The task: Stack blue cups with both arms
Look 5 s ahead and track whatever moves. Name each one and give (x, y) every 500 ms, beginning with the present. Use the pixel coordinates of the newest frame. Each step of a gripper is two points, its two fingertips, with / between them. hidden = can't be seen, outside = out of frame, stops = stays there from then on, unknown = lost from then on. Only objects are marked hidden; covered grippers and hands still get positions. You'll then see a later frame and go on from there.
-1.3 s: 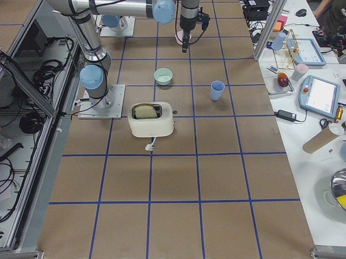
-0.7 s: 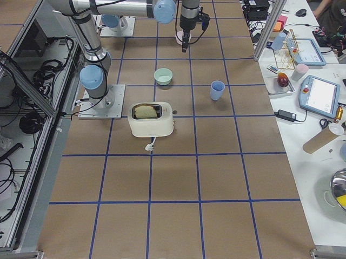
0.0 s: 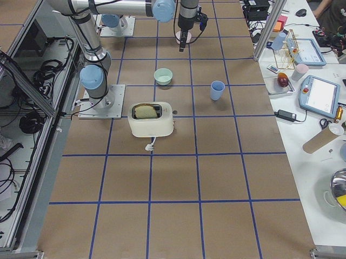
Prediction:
blue cup: hidden hidden hidden hidden hidden (197, 13) (202, 18) (208, 22) (209, 29) (205, 39) (202, 49)
right gripper: (181, 51)/(182, 48) (180, 51)/(181, 47) (180, 52)/(181, 49) (182, 57)/(183, 53) (197, 72)/(198, 68) (208, 85)/(209, 81) (211, 91)/(212, 86) (214, 97)/(214, 92) (215, 99)/(216, 95) (216, 96)/(216, 93) (217, 92)/(217, 90)
left gripper: outside outside outside outside outside (198, 16)/(198, 14) (204, 20)/(204, 18) (209, 24)/(209, 22) (211, 30)/(211, 28) (207, 41)/(207, 39) (203, 51)/(203, 49)

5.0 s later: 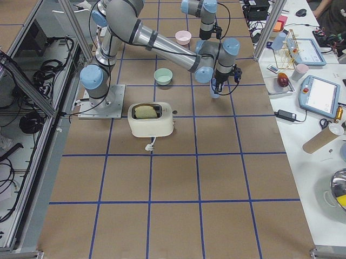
blue cup: (216, 89) (213, 71) (210, 55) (208, 44) (206, 36) (206, 38) (206, 39) (206, 42) (205, 47) stops
right gripper: (217, 93)/(217, 91) (213, 75)/(213, 73) (210, 59)/(210, 57) (207, 48)/(207, 46) (204, 40)/(205, 38) (204, 42)/(205, 40) (204, 43)/(205, 41) (204, 44)/(204, 42) (203, 46)/(204, 43) (200, 51)/(200, 47) (196, 55)/(197, 52)

